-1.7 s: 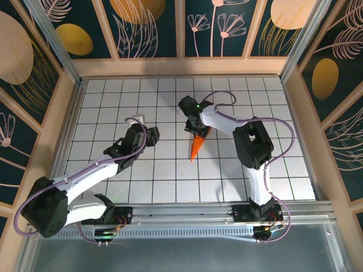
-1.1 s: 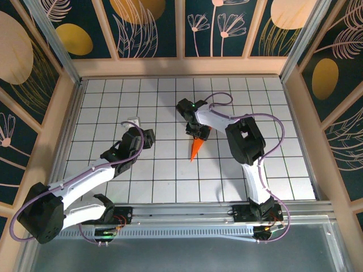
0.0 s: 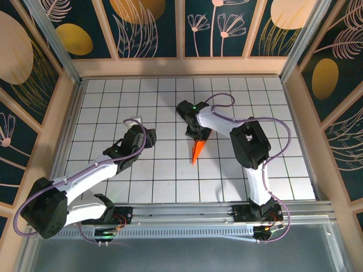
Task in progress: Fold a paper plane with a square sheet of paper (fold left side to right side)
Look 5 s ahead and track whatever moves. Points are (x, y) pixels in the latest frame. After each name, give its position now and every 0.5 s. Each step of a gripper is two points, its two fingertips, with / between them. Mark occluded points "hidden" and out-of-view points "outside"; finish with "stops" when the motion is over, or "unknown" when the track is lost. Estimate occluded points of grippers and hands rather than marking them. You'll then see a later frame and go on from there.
orange paper plane: (200, 142) (196, 135) (189, 131) (185, 135) (180, 140) (176, 144) stops
robot's left gripper: (137, 133)/(150, 131) (141, 130)/(153, 126) (143, 131)/(155, 125) (133, 128)/(146, 121) (133, 130)/(147, 123) (139, 133)/(152, 126) (144, 136)/(156, 130) (139, 135)/(152, 129) (136, 135)/(149, 128) stops
robot's right gripper: (200, 138)/(200, 138) (201, 129)/(201, 129) (194, 126)/(194, 126) (175, 138)/(175, 138) (182, 140)/(182, 140) (182, 139)/(182, 139) (183, 139)/(185, 140) (180, 136)/(187, 137) (175, 148)/(184, 150) (175, 148)/(182, 150) (173, 148)/(180, 149)

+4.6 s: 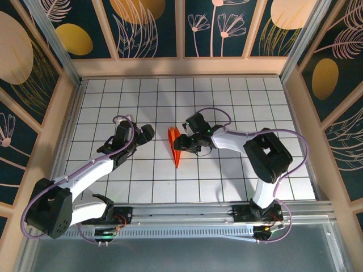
orange paper plane: (176, 144) (176, 144) (176, 144) (176, 144) (177, 144) (176, 144) (179, 141) (194, 127) (203, 121) stops
robot's right gripper: (175, 148)/(182, 150) (173, 148)/(180, 149) (172, 148)/(179, 149) (174, 149)/(179, 150) (174, 149)/(178, 149) (174, 151)/(178, 151) (175, 151)/(176, 151) (198, 136)/(199, 136) (203, 129)/(203, 129) (201, 128)/(203, 128) (199, 128)/(205, 128)

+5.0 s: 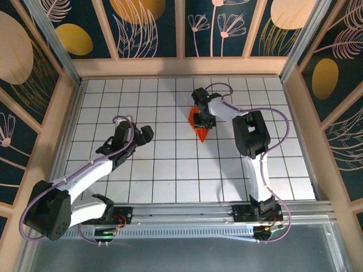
robot's left gripper: (134, 135)/(148, 130) (133, 136)/(148, 130) (135, 135)/(150, 130) (135, 133)/(150, 128) (136, 133)/(151, 128) (136, 133)/(151, 127) (136, 133)/(151, 127) (136, 133)/(151, 127) (136, 133)/(151, 127) (135, 131)/(151, 125) (107, 123)/(124, 112)
robot's right gripper: (199, 128)/(205, 128) (199, 127)/(206, 127) (198, 126)/(206, 126) (199, 126)/(206, 126) (202, 127)/(206, 127) (203, 128)/(206, 127) (203, 130)/(207, 130) (202, 131)/(208, 130) (201, 129)/(207, 128) (200, 124)/(213, 123) (234, 118)/(254, 123)

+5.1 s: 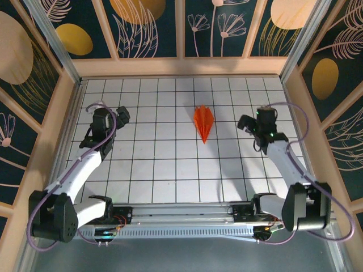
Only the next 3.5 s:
robot's left gripper: (103, 120)/(121, 110) (87, 131)/(108, 123) (87, 131)/(108, 123) (88, 131)/(109, 123) (90, 131)/(111, 123) (95, 126)/(116, 122) (99, 124)/(119, 121) (94, 127)/(115, 123)
robot's right gripper: (243, 121)/(262, 129) (253, 128)/(271, 137) (249, 120)/(269, 126) stops

